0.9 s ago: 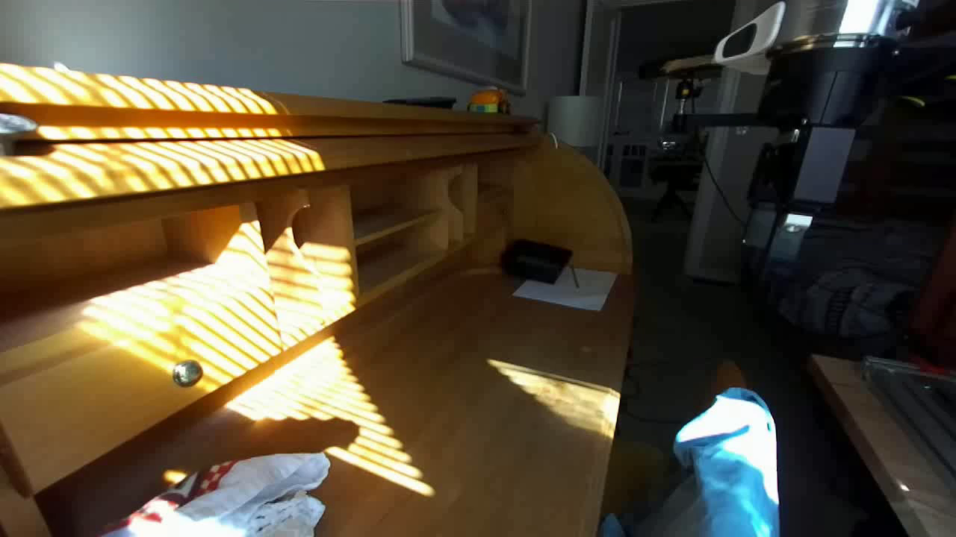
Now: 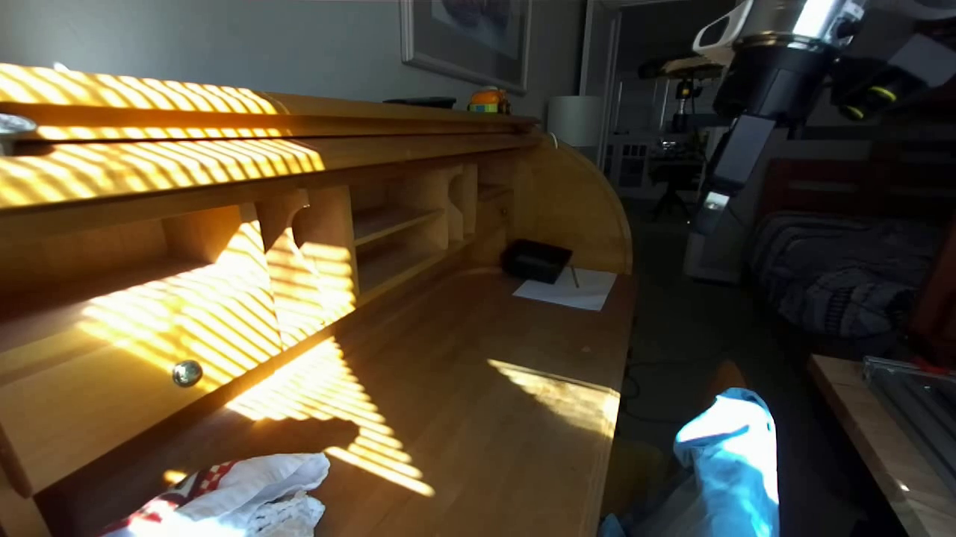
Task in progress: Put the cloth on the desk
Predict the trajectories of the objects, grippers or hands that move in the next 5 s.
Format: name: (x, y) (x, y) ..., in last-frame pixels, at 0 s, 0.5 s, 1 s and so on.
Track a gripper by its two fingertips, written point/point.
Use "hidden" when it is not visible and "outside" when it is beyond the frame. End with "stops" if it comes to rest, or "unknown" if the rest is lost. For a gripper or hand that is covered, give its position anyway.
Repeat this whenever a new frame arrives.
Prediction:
light blue cloth: (720, 480) (720, 480) (720, 480) (720, 481) (720, 483) (722, 483) (724, 480) (748, 457) (727, 400) (637, 325) (556, 251)
gripper: (696, 228)/(697, 233) (698, 312)/(689, 332) (720, 375)/(709, 407) (722, 413)/(714, 452) (725, 440)/(720, 472) (730, 460)/(728, 468) (731, 451)/(731, 451) (768, 373)/(768, 374) (720, 223)/(719, 222) (623, 131)/(623, 130) (571, 82)/(570, 81)

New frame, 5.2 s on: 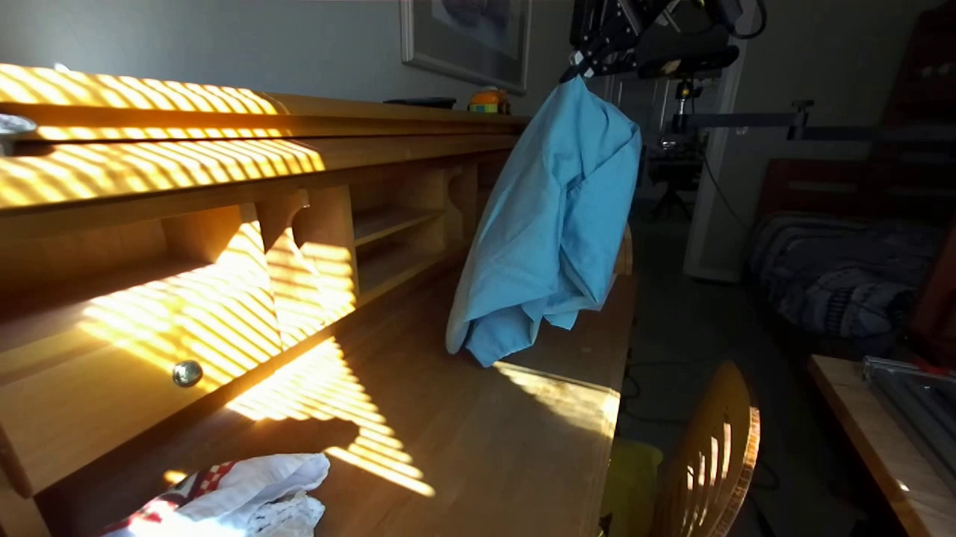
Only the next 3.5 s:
light blue cloth: (545, 224) (560, 250) (535, 294) (527, 321) (528, 326) stops
gripper: (566, 90)/(566, 89) (552, 143)/(551, 142) (528, 233)/(528, 233) (526, 286)/(525, 286) (535, 321)/(534, 320) (533, 330)/(524, 326) (584, 322)/(545, 311) (653, 308)/(590, 307)

